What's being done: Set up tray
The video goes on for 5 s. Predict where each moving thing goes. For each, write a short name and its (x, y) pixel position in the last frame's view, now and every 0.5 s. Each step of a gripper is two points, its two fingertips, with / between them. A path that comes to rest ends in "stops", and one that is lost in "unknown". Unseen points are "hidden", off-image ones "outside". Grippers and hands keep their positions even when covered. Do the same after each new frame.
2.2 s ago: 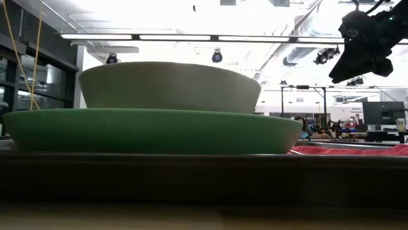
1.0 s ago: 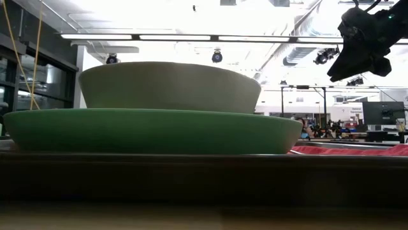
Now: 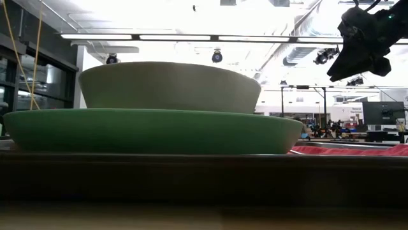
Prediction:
robot's right gripper: (328, 77)/(331, 80) (328, 77)/(331, 80) (327, 76)/(330, 79) (327, 76)/(330, 79) (326, 74)/(328, 77) (324, 72)/(326, 75) (323, 72)/(326, 75) (323, 72)/(326, 75) (322, 72)/(325, 75) (323, 73)/(326, 76) (334, 83)/(336, 85)

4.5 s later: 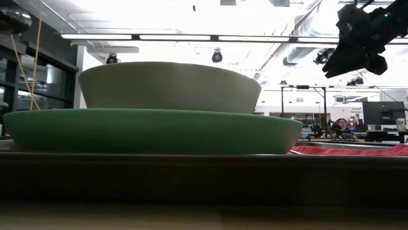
spoon with teal handle: hidden (48, 4) (116, 7) (189, 8) (227, 8) (246, 17) (259, 32) (262, 39) (264, 43) (265, 46) (262, 48)
robot's left gripper: outside outside outside outside (232, 5)/(232, 5) (244, 18)/(244, 18) (262, 29)/(262, 29) (261, 30)/(261, 30) (264, 35)/(264, 35) (263, 37)/(263, 37) (260, 39)/(260, 39)
robot's right gripper: (323, 73)/(326, 76) (334, 83)/(336, 85) (339, 86)/(341, 88) (337, 86)/(340, 87) (336, 84)/(338, 86) (323, 70)/(325, 74) (320, 69)/(321, 74) (312, 55)/(310, 62) (301, 37)/(299, 45) (295, 35)/(293, 46) (281, 24)/(278, 41)

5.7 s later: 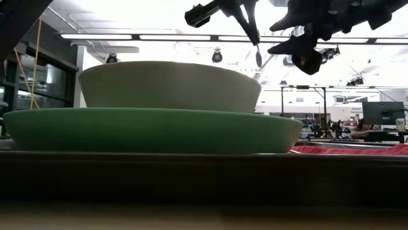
spoon with teal handle: (258, 50) (260, 50) (262, 49) (266, 48) (271, 46) (270, 46) (271, 47) (264, 48) stops
robot's left gripper: (258, 40)/(258, 40) (255, 42)/(255, 42) (256, 41)/(256, 41) (268, 33)/(268, 33) (269, 33)/(269, 33) (267, 34)/(268, 34) (267, 34)/(267, 34) (261, 37)/(261, 37) (264, 35)/(264, 35) stops
robot's right gripper: (269, 32)/(269, 50) (266, 35)/(267, 52) (264, 34)/(265, 51) (263, 27)/(263, 44) (263, 25)/(263, 43) (262, 28)/(263, 41) (261, 26)/(261, 39) (256, 27)/(256, 40) (259, 24)/(258, 38) (258, 29)/(258, 33) (258, 31)/(258, 31)

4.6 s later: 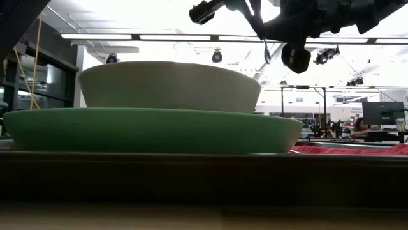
spoon with teal handle: (266, 47) (267, 49) (268, 49) (269, 49) (262, 49) (264, 48) (266, 47) (267, 50) (268, 53) (285, 61) (310, 74)
robot's left gripper: (265, 35)/(265, 35) (265, 35)/(265, 35) (263, 36)/(267, 34) (265, 35)/(269, 32) (261, 37)/(265, 34) (264, 35)/(268, 32) (264, 34)/(268, 32) (257, 38)/(275, 27) (234, 45)/(260, 31) (225, 47)/(251, 34) (210, 47)/(237, 35)
robot's right gripper: (258, 30)/(258, 32) (258, 31)/(258, 31) (258, 30)/(258, 30) (259, 31)/(259, 31) (259, 33)/(259, 33) (259, 34)/(259, 34) (259, 34)/(259, 34) (260, 36)/(260, 36) (261, 39)/(261, 39) (269, 48)/(269, 48) (290, 63)/(290, 63)

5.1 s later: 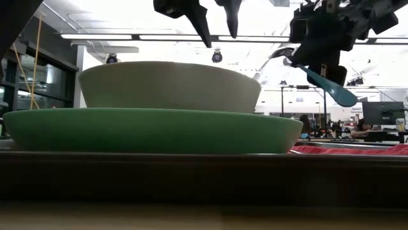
spoon with teal handle: (315, 77) (324, 95) (330, 102) (323, 116) (316, 130) hidden hidden hidden hidden hidden hidden
robot's left gripper: (209, 47)/(235, 36) (193, 48)/(218, 39) (194, 48)/(218, 39) (195, 49)/(218, 38) (194, 47)/(215, 35) (194, 47)/(215, 35) (195, 47)/(213, 34) (191, 47)/(208, 35) (194, 34)/(209, 23) (190, 12)/outside (191, 8)/outside
robot's right gripper: (292, 62)/(292, 62) (296, 78)/(296, 78) (299, 86)/(299, 86) (292, 99)/(292, 99) (289, 115)/(289, 115) (287, 114)/(287, 114) (283, 102)/(283, 102) (282, 102)/(282, 102) (287, 75)/(287, 75) (295, 55)/(295, 55) (307, 47)/(307, 47)

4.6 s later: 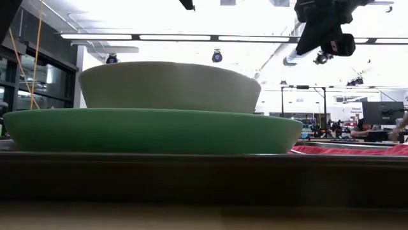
robot's left gripper: (189, 10)/outside (191, 8)/outside (190, 3)/outside (157, 2)/outside (135, 7)/(143, 1) (112, 24)/(121, 21) (90, 45)/(99, 41) (69, 61)/(77, 57) (34, 58)/(40, 49) outside outside
robot's right gripper: (297, 52)/(297, 52) (309, 46)/(309, 46) (312, 45)/(312, 45) stops

